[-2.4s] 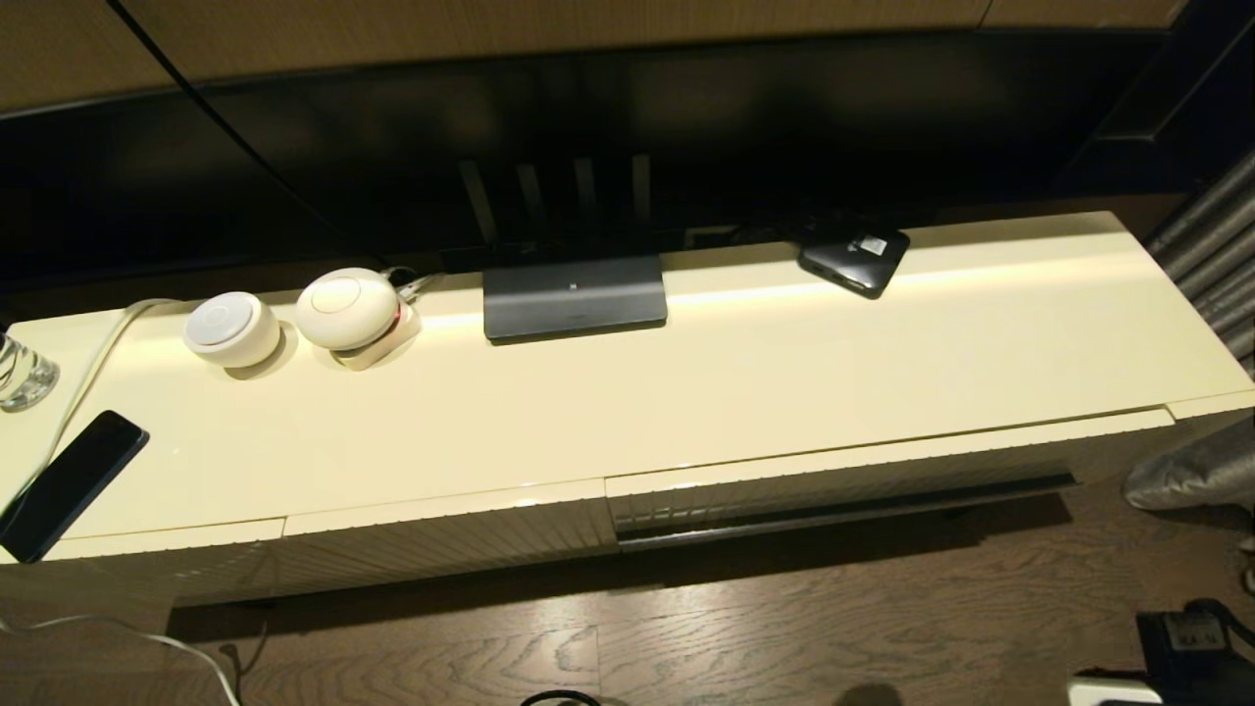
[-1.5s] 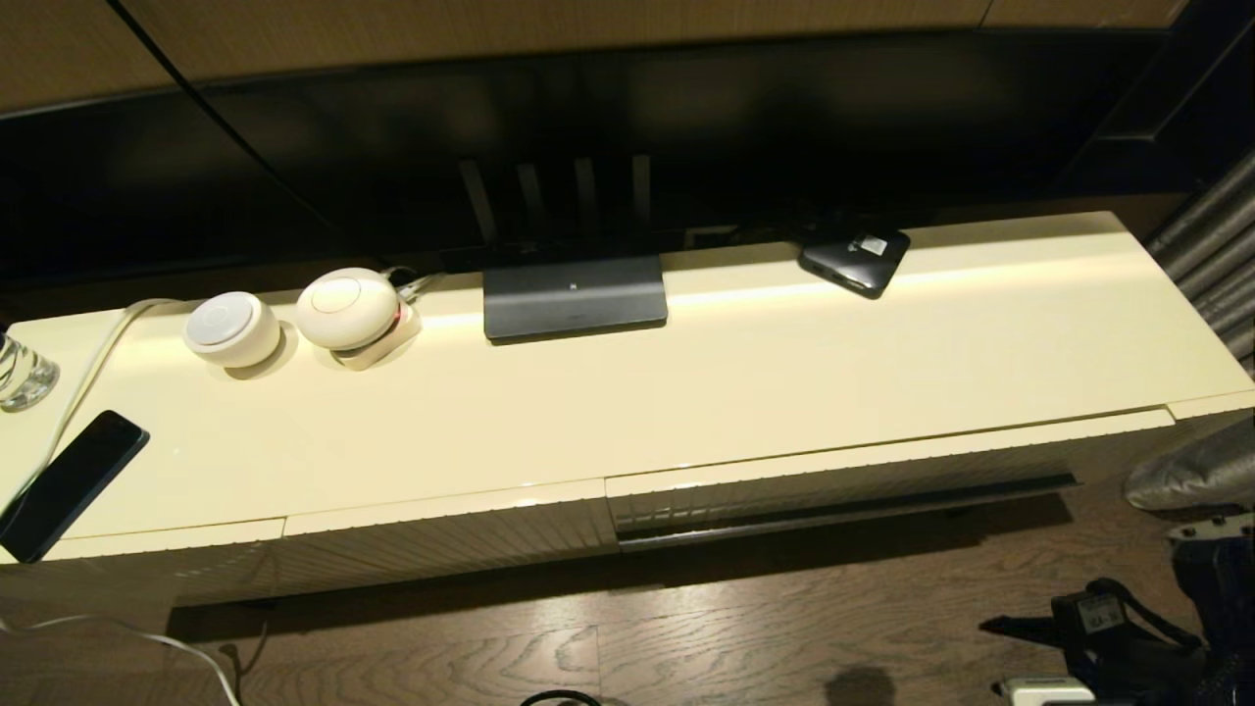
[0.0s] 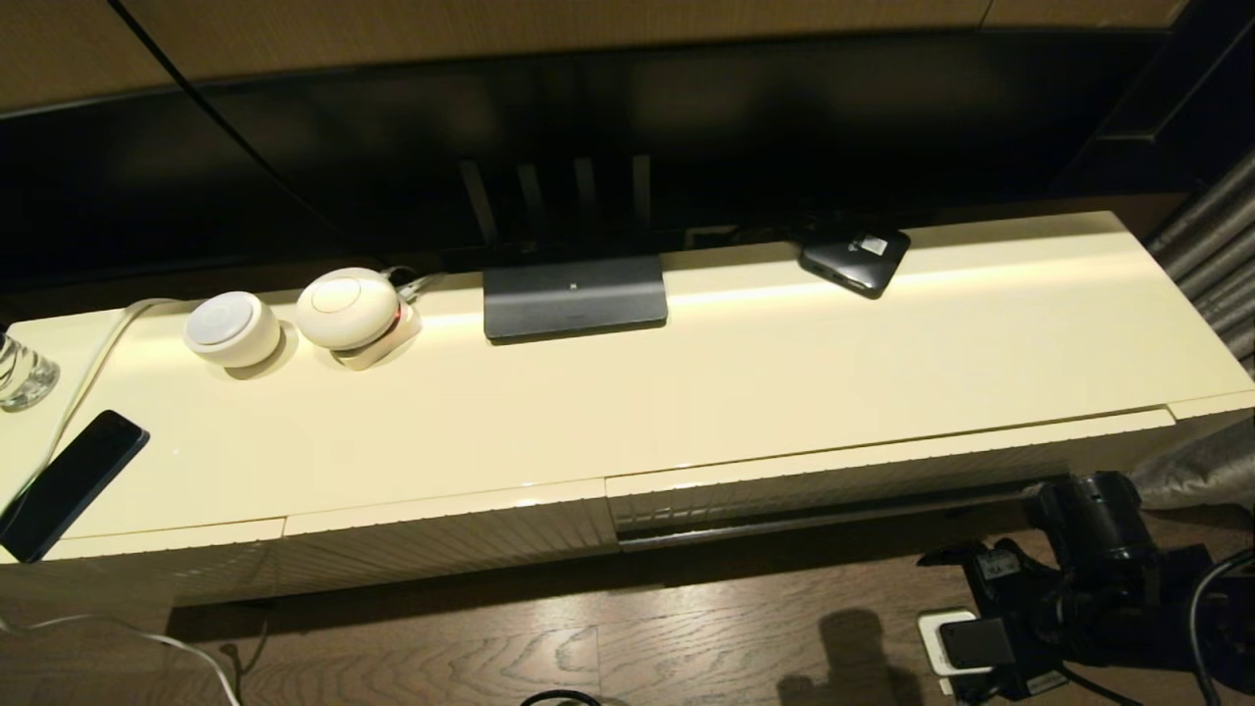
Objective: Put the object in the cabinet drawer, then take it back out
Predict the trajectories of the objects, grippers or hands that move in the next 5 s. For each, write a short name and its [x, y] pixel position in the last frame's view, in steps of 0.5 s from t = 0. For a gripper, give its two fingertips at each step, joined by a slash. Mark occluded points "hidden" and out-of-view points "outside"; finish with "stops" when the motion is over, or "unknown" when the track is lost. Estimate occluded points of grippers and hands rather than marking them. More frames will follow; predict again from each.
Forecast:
cream cabinet drawer: [882, 477] [882, 477] [882, 477] [882, 477] [882, 477] [882, 477] [882, 477] [885, 485] [889, 500] stops
robot's right gripper: [953, 661]/[920, 559] [929, 626]/[904, 530] [911, 599]/[892, 508] [905, 599]/[886, 509] [900, 590]/[883, 502] [903, 587]/[886, 500] [907, 600]/[889, 512] [914, 622]/[893, 530] [928, 659]/[901, 561] [940, 679]/[910, 576] outside/[930, 597]

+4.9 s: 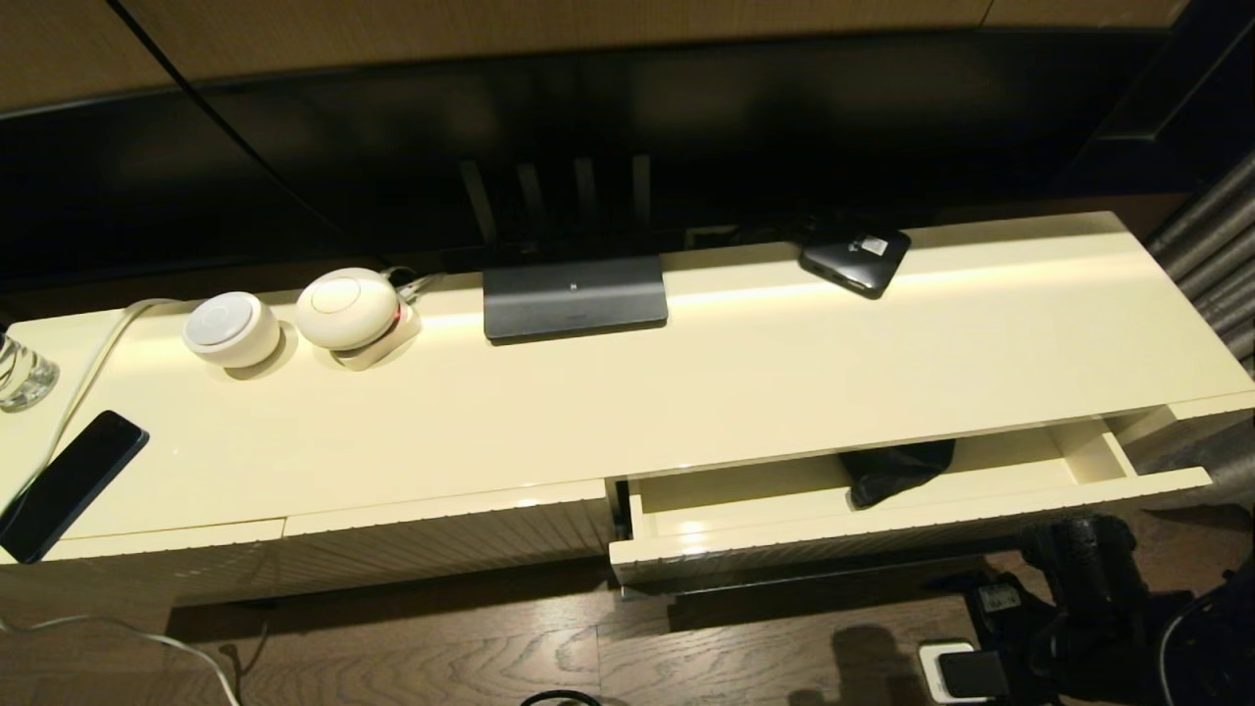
robot's right gripper: [961, 704]/[927, 596] outside/[960, 609] outside/[1034, 667] outside [1087, 644]/[1088, 642] [983, 563]/[984, 562] [950, 525]/[951, 525] [945, 503]/[947, 502] [946, 499]/[948, 498] [972, 520]/[973, 519] [1006, 541]/[1008, 541]

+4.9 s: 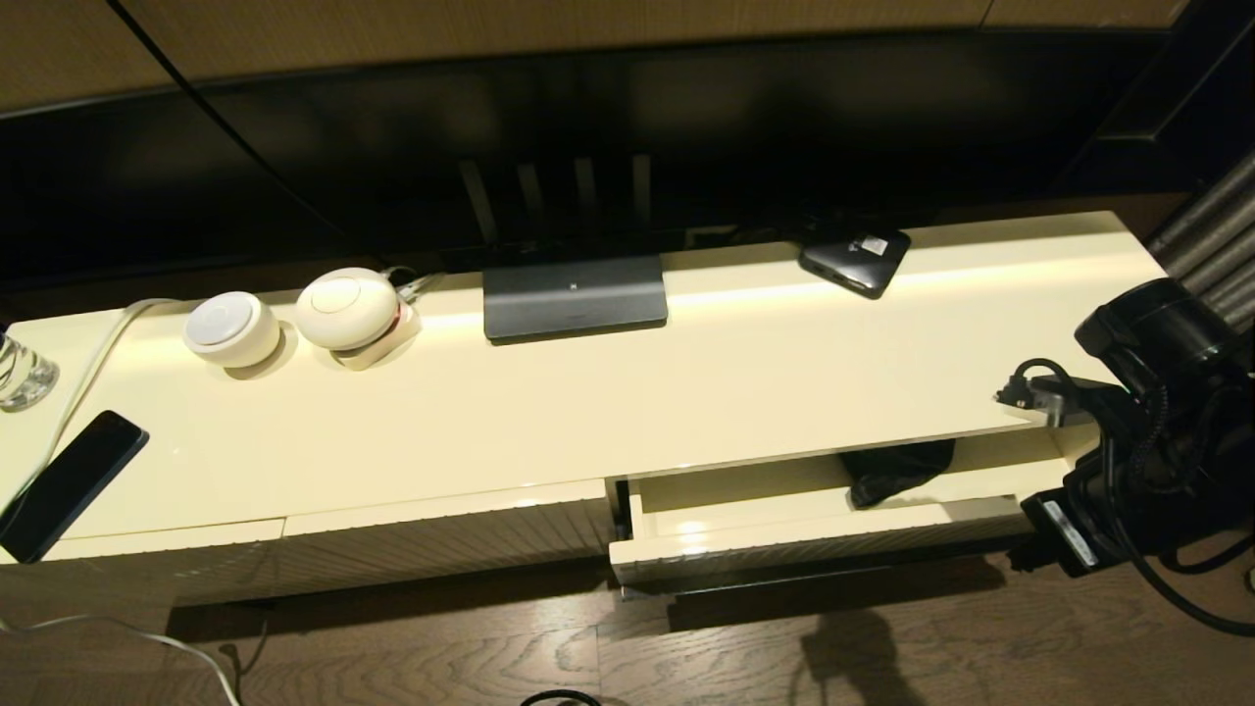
cream cabinet drawer: [890, 506] [890, 506] [890, 506] [890, 506] [894, 519] [899, 536] [904, 553] [908, 562] [911, 571] stops
black folded umbrella: [886, 453] [886, 453] [886, 453] [886, 453] [891, 466] [896, 482] [902, 498] [907, 507] [911, 516] stops
robot's right gripper: [1010, 555]/[1012, 555] [977, 497]/[979, 497] [955, 478]/[956, 478] [949, 482]/[951, 481] [948, 502]/[950, 501] [962, 564]/[964, 564] [978, 616]/[980, 616] [993, 653]/[995, 653] [994, 656]/[996, 655] [975, 595]/[977, 594] [991, 564]/[993, 562]

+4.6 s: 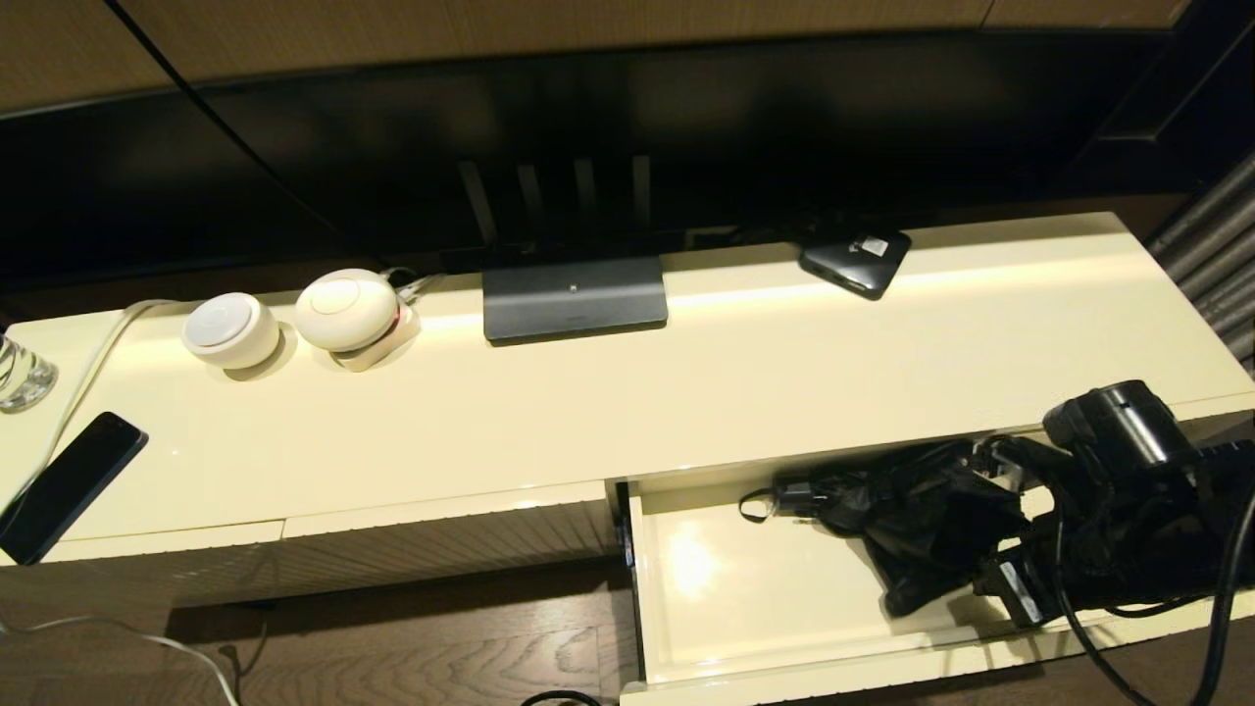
robot's right gripper: [975, 586]/[977, 585] [997, 556]/[998, 555] [996, 525]/[996, 523] [1011, 555]/[1010, 553] [1005, 560]/[1004, 557] [1008, 583]/[974, 521] [1002, 579]/[957, 494] [985, 563]/[941, 474] [974, 566]/[931, 478] [965, 579]/[921, 490] [965, 587]/[920, 498]

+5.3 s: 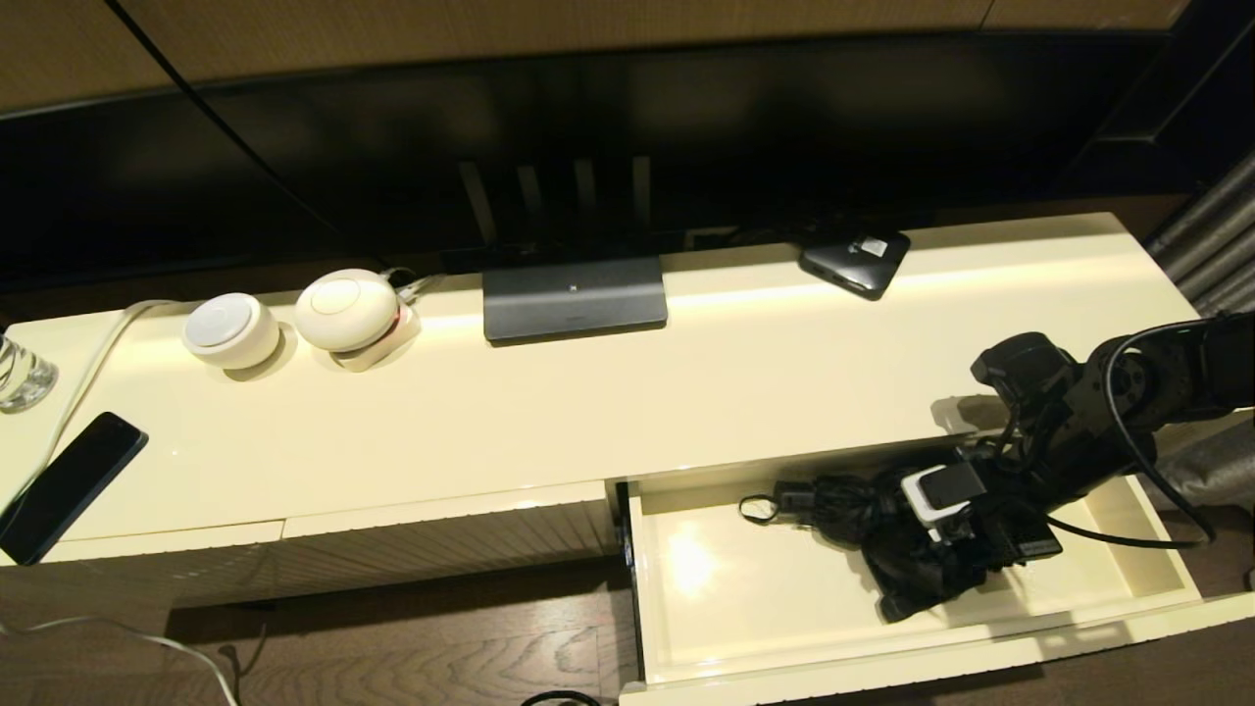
black folded umbrella: [910, 526] [915, 534] [937, 547] [977, 529] [1016, 510] [1060, 438] [1016, 359] [970, 335] [964, 342] [973, 335] [977, 333]
robot's right gripper: [956, 568]/[928, 514] [945, 544]/[944, 542] [965, 521]/[964, 519] [998, 497]/[997, 495] [1055, 461]/[1054, 459] [1106, 384]/[1105, 381] [1060, 307]/[1060, 305] [994, 286]/[995, 283] [983, 316]/[994, 267] [1020, 323]/[1034, 233] [1056, 436]/[1055, 358]

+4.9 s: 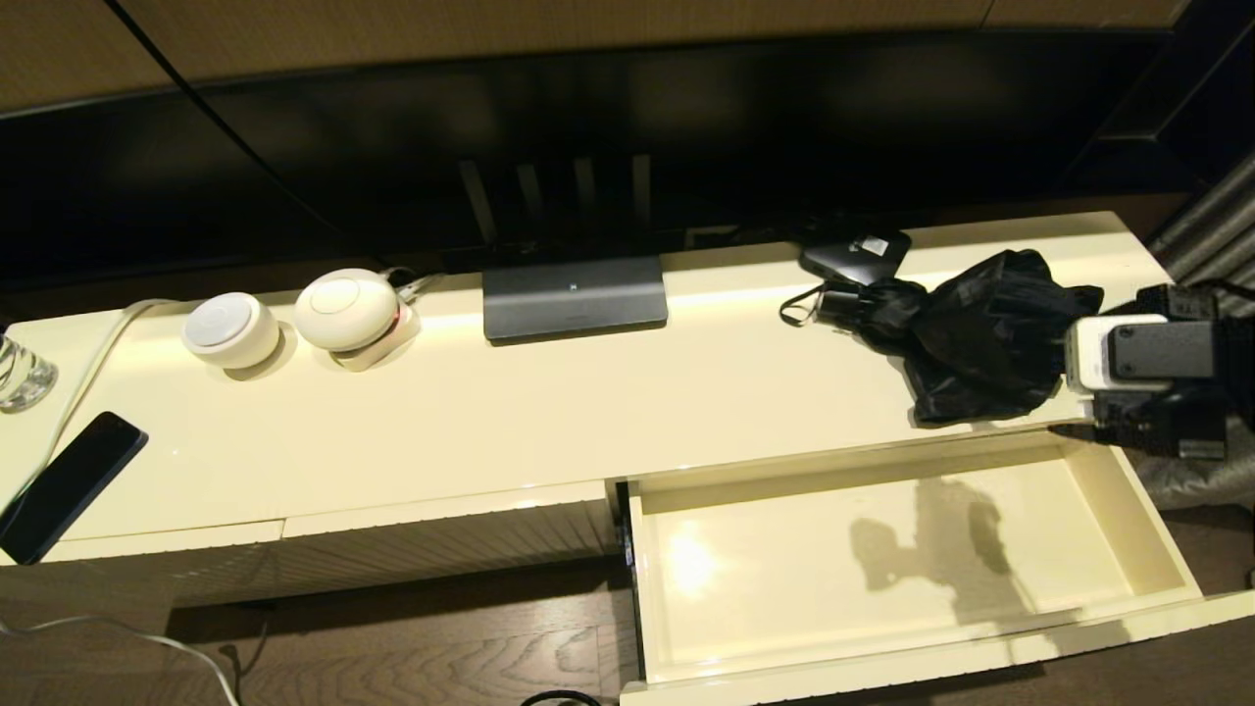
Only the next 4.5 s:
cream cabinet drawer: [912, 573] [912, 573] [912, 573] [912, 573] [910, 570] [902, 543] [893, 517] [887, 492] [881, 475] [881, 475]
robot's right gripper: [1051, 419]/[1051, 332] [1072, 568]/[1071, 564] [1027, 675]/[1026, 672] outside [990, 685]/[989, 682] [963, 623]/[963, 620] [929, 548]/[929, 545] [920, 500]/[919, 498] [903, 465]/[903, 463] [921, 468]/[920, 466]

